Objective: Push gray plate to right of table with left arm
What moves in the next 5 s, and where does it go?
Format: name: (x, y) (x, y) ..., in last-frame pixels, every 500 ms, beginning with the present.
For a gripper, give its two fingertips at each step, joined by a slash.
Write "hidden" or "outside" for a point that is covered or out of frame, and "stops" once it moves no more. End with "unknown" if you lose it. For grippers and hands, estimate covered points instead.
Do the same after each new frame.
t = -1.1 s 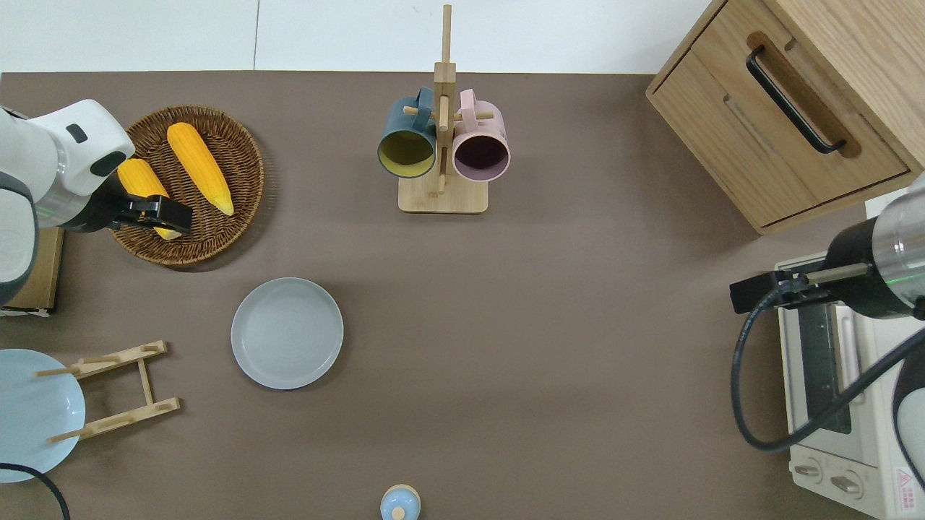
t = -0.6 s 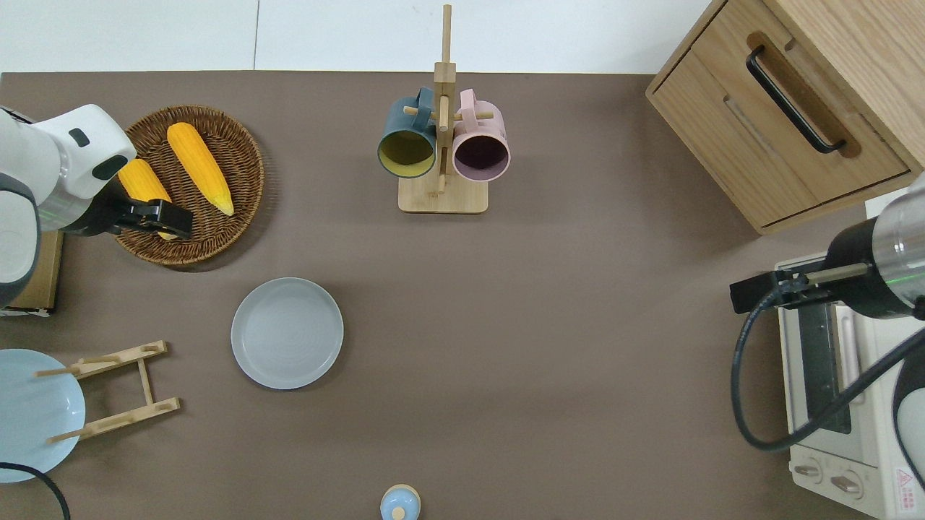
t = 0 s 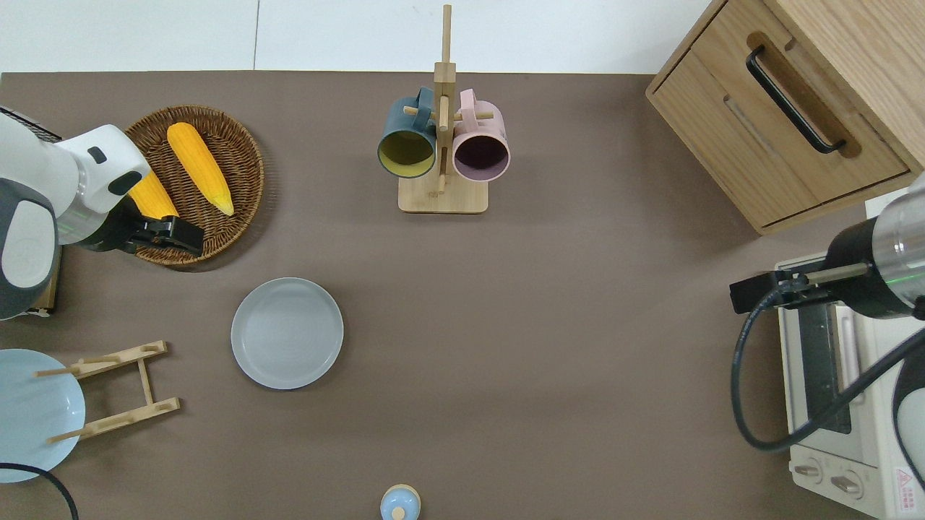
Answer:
gray plate: (288, 334) (288, 334) (288, 334) (288, 334) (288, 334) (288, 334) (290, 332) (313, 331) (372, 339) (441, 358) (502, 372)
robot's left gripper: (198, 250)/(137, 248) (217, 261)/(159, 260) (242, 287)/(188, 285) (250, 311)/(198, 309) (264, 330)/(214, 329) (252, 330)/(231, 329) (242, 328)/(240, 328) (268, 329)/(267, 329) (319, 338)/(317, 338) (394, 371)/(392, 372) (459, 408)/(457, 408)

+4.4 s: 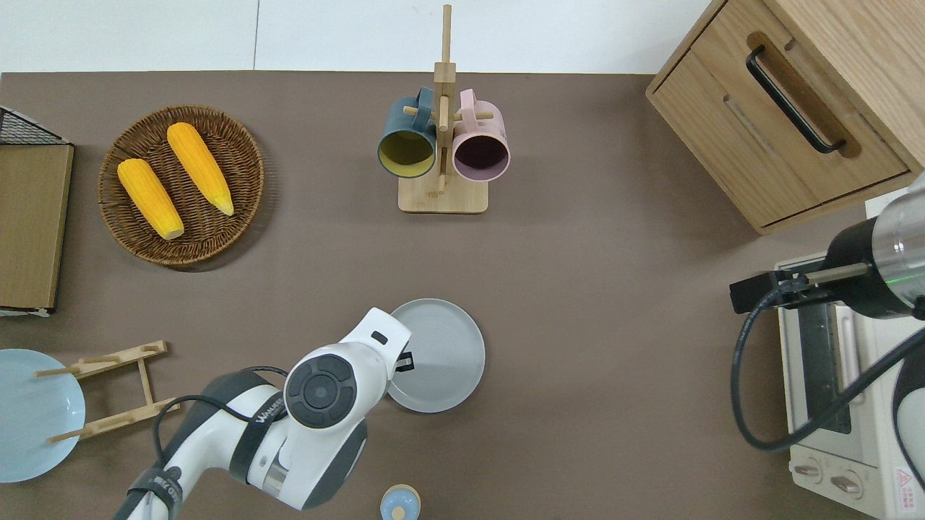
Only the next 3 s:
gray plate: (429, 355) (490, 369) (551, 382) (562, 384) stops
robot's left gripper: (377, 362)/(375, 362) (444, 403)/(443, 403) (508, 407)/(507, 407) (522, 403)/(514, 407) (531, 383)/(485, 405) (451, 298)/(392, 315) (263, 266)/(189, 271)

